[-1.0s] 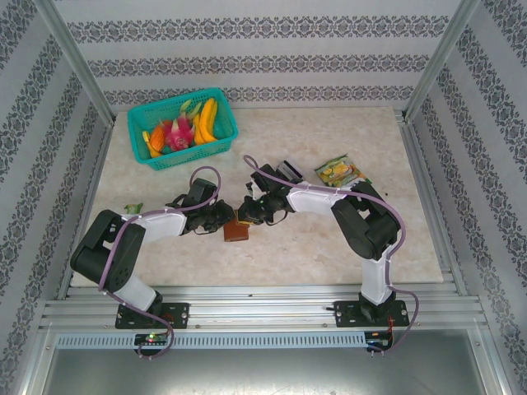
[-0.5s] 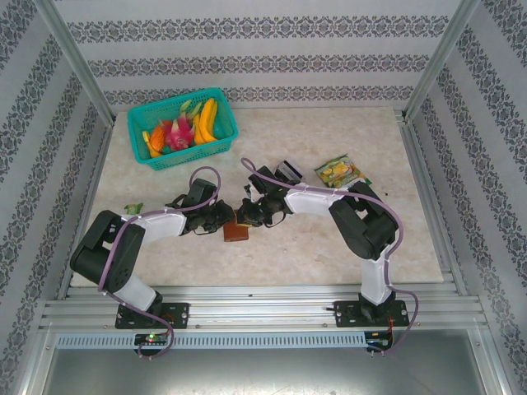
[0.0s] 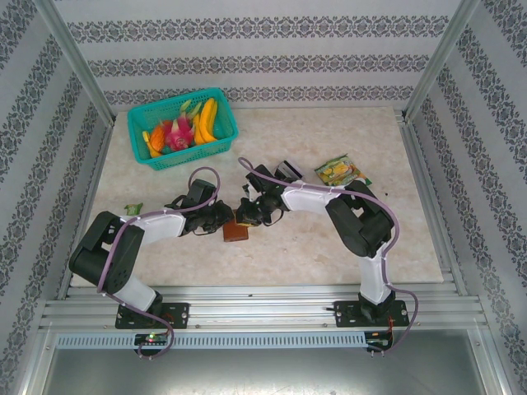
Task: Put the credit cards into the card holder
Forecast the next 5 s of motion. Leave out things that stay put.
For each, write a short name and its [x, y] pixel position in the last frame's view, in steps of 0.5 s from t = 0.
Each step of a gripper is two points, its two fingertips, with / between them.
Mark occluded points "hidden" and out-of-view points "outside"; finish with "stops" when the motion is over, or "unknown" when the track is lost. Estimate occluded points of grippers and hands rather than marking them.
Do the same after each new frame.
brown leather card holder: [236, 225] [234, 226] [233, 226] [236, 228] [240, 230] stops
robot's left gripper: [229, 219]/[232, 217] [226, 219]/[229, 217] [220, 222]/[222, 220] [221, 221]/[223, 220] [223, 220]/[225, 219] [228, 224]/[231, 222] [179, 195]/[203, 189] [133, 196]/[162, 186] [151, 189]/[181, 188] [154, 187]/[183, 187] [151, 185]/[180, 184]
robot's right gripper: [238, 223]/[240, 224] [237, 224]/[239, 224] [236, 224]/[238, 224] [235, 224]/[238, 224] [236, 224]/[239, 224] [258, 225]/[265, 224] [350, 179]/[379, 183] [349, 180]/[377, 182] [342, 180]/[370, 181] stops

